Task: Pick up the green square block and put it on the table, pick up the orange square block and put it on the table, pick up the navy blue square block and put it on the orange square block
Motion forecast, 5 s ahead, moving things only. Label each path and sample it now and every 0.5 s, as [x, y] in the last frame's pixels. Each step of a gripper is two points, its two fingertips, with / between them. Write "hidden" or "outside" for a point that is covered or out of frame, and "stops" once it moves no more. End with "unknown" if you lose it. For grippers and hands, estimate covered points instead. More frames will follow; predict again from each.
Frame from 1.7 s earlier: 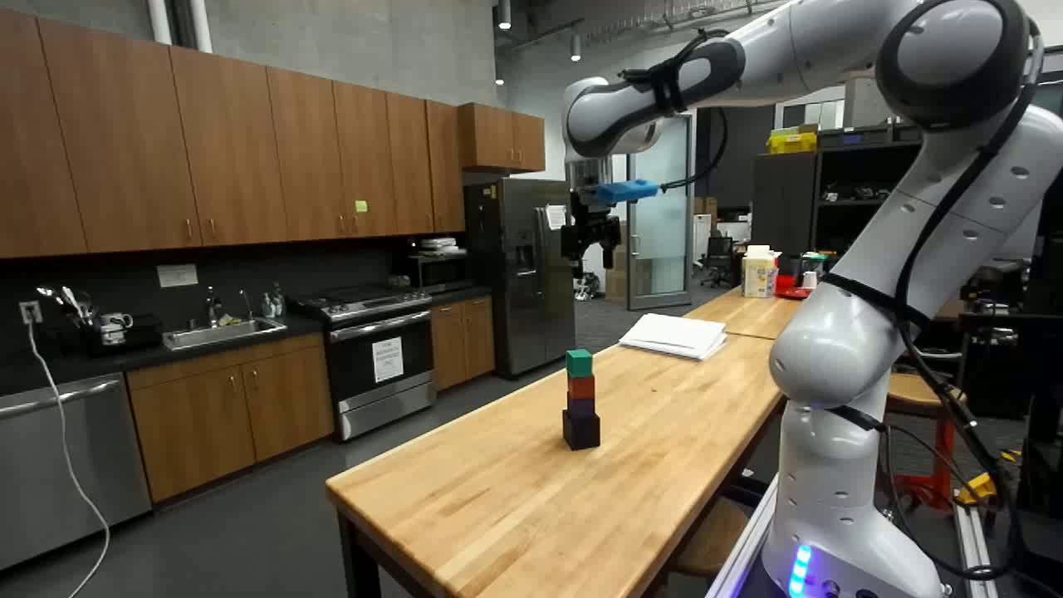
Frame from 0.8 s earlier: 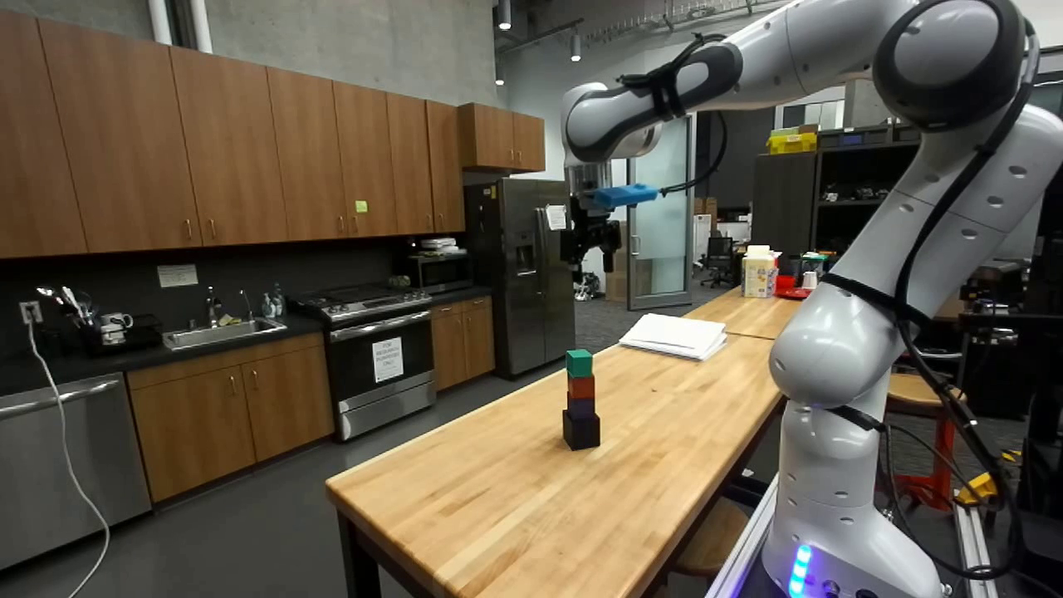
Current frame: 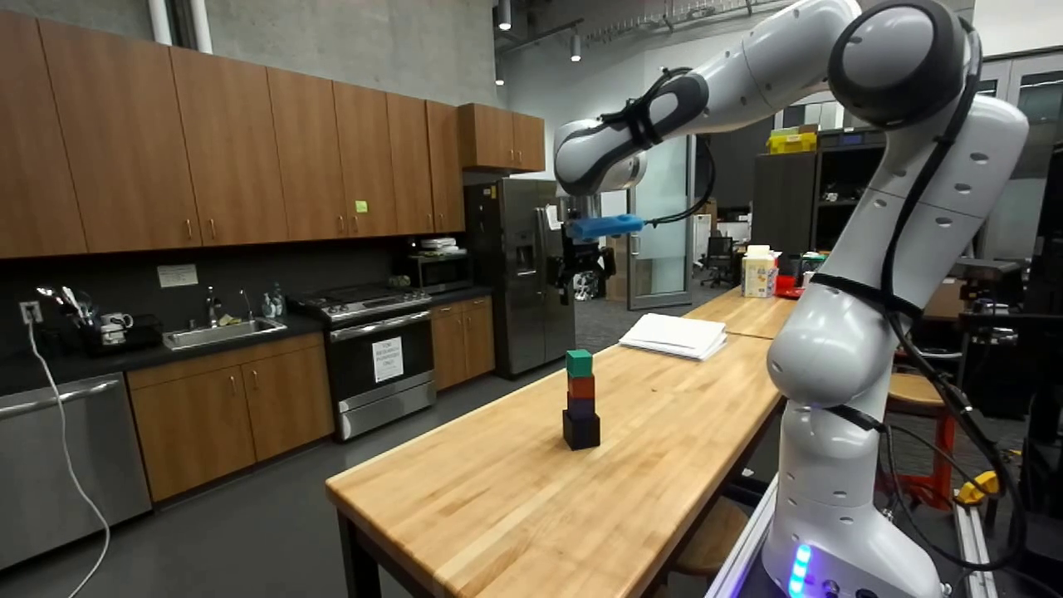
green block: [578, 362] [578, 362] [578, 362] [578, 362] [578, 362] [578, 362] [569, 360] [556, 367] [547, 383] [544, 407] [533, 425]
gripper: [601, 298]/[567, 305] [600, 315]/[564, 321] [599, 327]/[563, 333] [595, 340]/[560, 346] [596, 352]/[561, 359] [589, 360]/[568, 364] [578, 359]/[560, 363] [562, 361]/[545, 367] [552, 376]/[538, 384] [549, 401]/[538, 410] [542, 423]/[533, 434]

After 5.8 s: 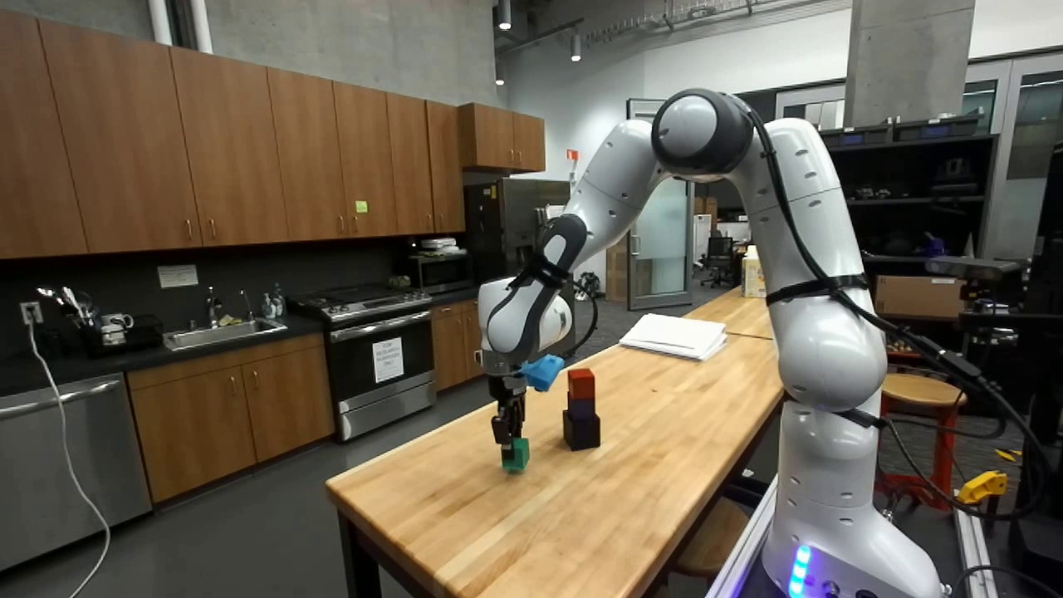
gripper: [517, 446]/[510, 457] [508, 435]/[499, 448] [513, 394]/[499, 412] [536, 342]/[520, 356] [570, 322]/[545, 338] [597, 344]/[564, 358] [598, 358]/[562, 368] [596, 365]/[560, 373] [593, 378]/[564, 385] [585, 383]/[564, 388] [575, 391]/[555, 397]

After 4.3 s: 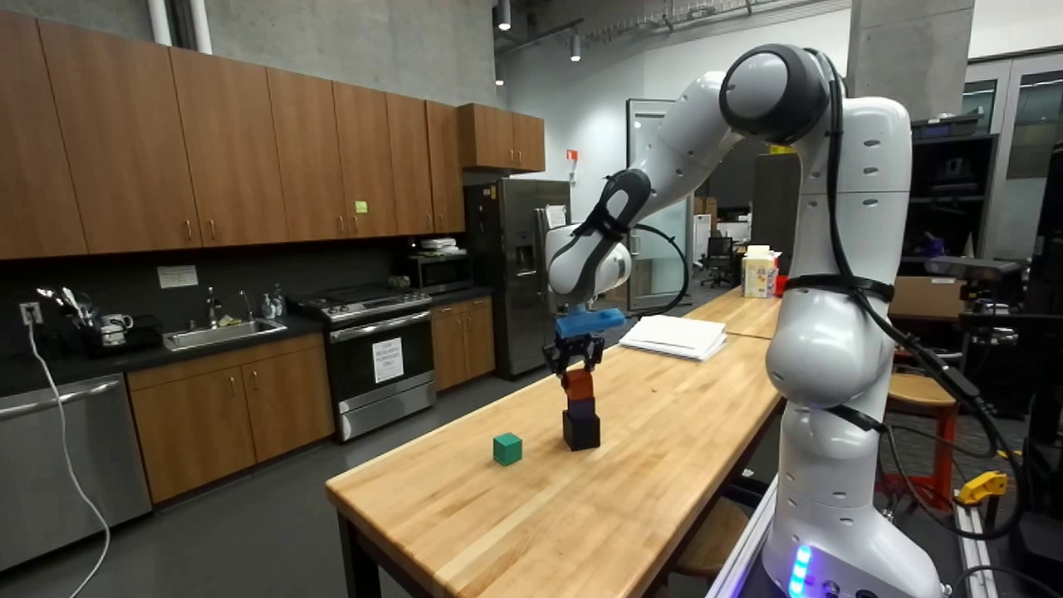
orange block: [578, 384] [574, 394] [570, 403] [566, 415] [560, 430] [556, 450] [554, 464] stops
gripper: [587, 382]/[566, 387] [577, 387]/[557, 392] [574, 401]/[557, 409] [570, 411]/[556, 421] [560, 424]/[549, 437] [556, 443]/[546, 457] [553, 458]/[544, 473] [549, 452]/[536, 473] [547, 423]/[530, 446] [560, 386]/[542, 407] [573, 359]/[549, 378]

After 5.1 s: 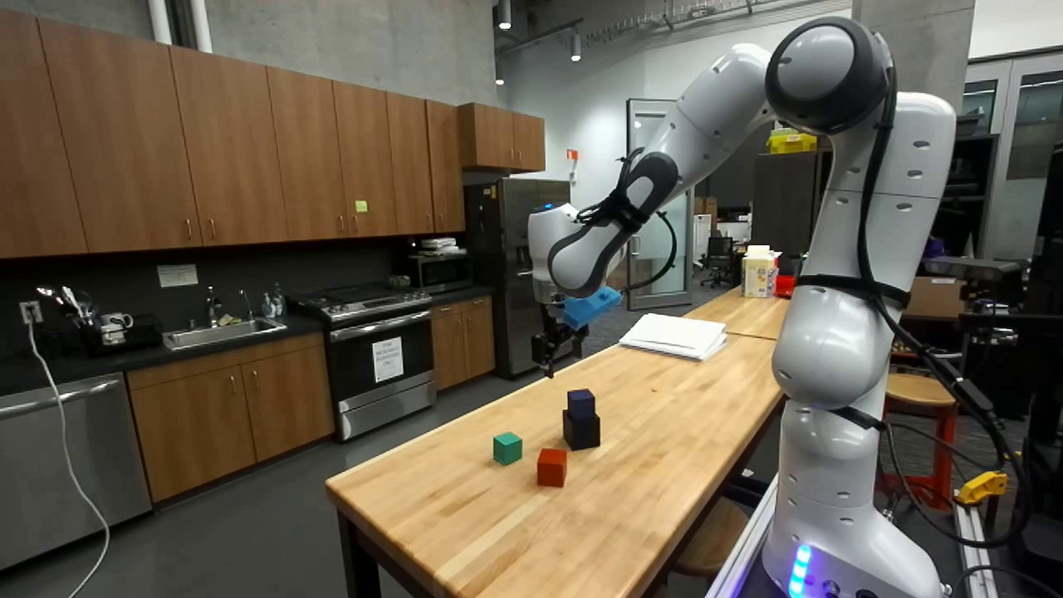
navy blue block: [581, 404] [581, 404] [581, 404] [581, 404] [581, 404] [580, 403] [574, 399] [561, 397] [557, 404] [563, 416] [565, 429]
gripper: [576, 358]/[550, 376] [591, 367]/[558, 381] [597, 384]/[560, 394] [600, 390]/[564, 399] [602, 397]/[566, 405] [592, 402]/[570, 406] [586, 398]/[565, 403] [571, 393]/[550, 399] [559, 401]/[542, 409] [568, 415]/[558, 424] [568, 425]/[562, 435]

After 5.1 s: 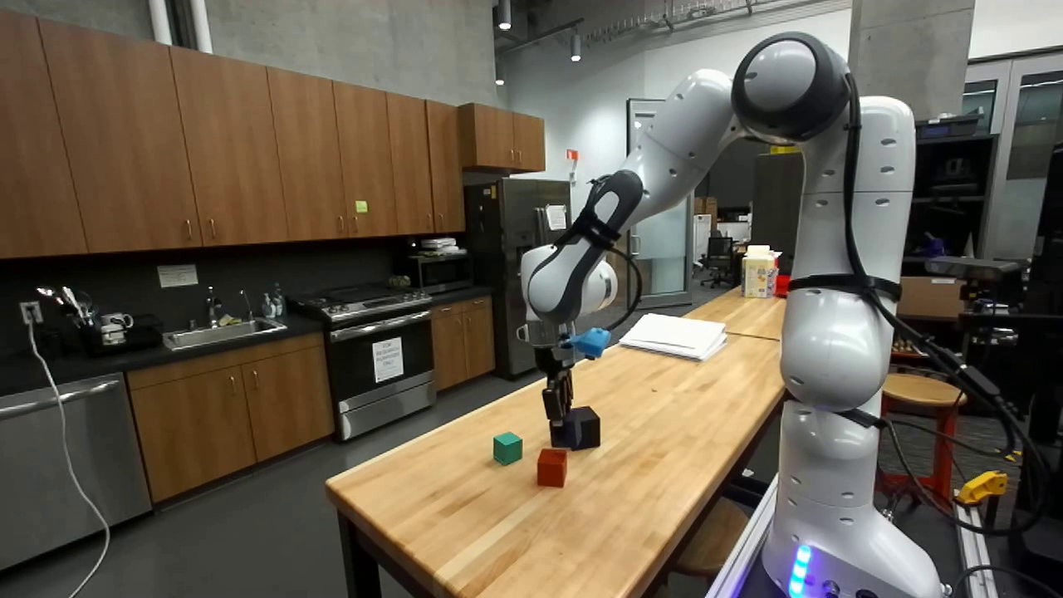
gripper: [567, 426]/[562, 437] [554, 428]/[550, 441] [553, 432]/[550, 445] [551, 439]/[549, 452] [550, 432]/[547, 451] [546, 414]/[542, 437] [547, 400]/[539, 422] [562, 382]/[545, 404] [569, 385]/[547, 407] [566, 400]/[549, 422] [568, 415]/[557, 436]

